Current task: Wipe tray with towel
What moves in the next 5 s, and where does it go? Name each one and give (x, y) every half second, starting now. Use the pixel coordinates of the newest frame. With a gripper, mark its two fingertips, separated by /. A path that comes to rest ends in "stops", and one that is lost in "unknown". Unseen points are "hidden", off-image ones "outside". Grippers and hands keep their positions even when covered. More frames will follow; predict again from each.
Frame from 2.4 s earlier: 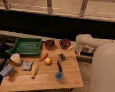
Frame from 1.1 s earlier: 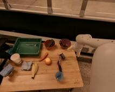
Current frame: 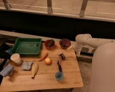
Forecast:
robot's right gripper: (69, 50)/(79, 55) (60, 50)/(70, 54) (48, 51)/(59, 52) (50, 51)/(61, 53) (52, 53)/(63, 55) (42, 51)/(53, 52) (30, 52)/(42, 51) (30, 53)/(41, 51) (25, 58)/(37, 56) (22, 61)/(34, 59) (23, 63)/(34, 62)

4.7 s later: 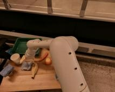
grey towel: (27, 66) (27, 66) (25, 67) (28, 64) (34, 57) (36, 50) (37, 50) (35, 47) (30, 48) (28, 49) (27, 49)
robot's right gripper: (22, 62)/(34, 60) (24, 64)/(33, 63) (27, 64)/(30, 63) (31, 60)/(31, 60) (36, 50)/(37, 50) (38, 44)/(38, 44) (38, 44)/(38, 44) (35, 40)/(35, 40) (29, 44)/(30, 44) (30, 44)/(30, 44) (30, 40)/(31, 40)

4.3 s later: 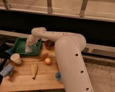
grey towel: (28, 49) (27, 49) (26, 49) (25, 49) (31, 48) (32, 46) (28, 48) (29, 49) (32, 46) (31, 46) (31, 46)
robot's right gripper: (29, 44)/(30, 44) (31, 42)/(32, 42) (27, 40)/(28, 40) (26, 44)/(27, 44) (34, 43)/(35, 43) (33, 40)/(34, 40) (26, 44)/(27, 44) (31, 46)/(31, 46) (33, 42)/(34, 42) (28, 44)/(29, 44) (29, 46)/(30, 46)

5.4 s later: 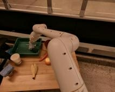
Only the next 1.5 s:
grey towel: (32, 46) (28, 47) (25, 49) (28, 49)
robot's right gripper: (32, 41)/(33, 41) (28, 40)/(29, 40) (26, 45)/(26, 45) (30, 43)/(31, 43)

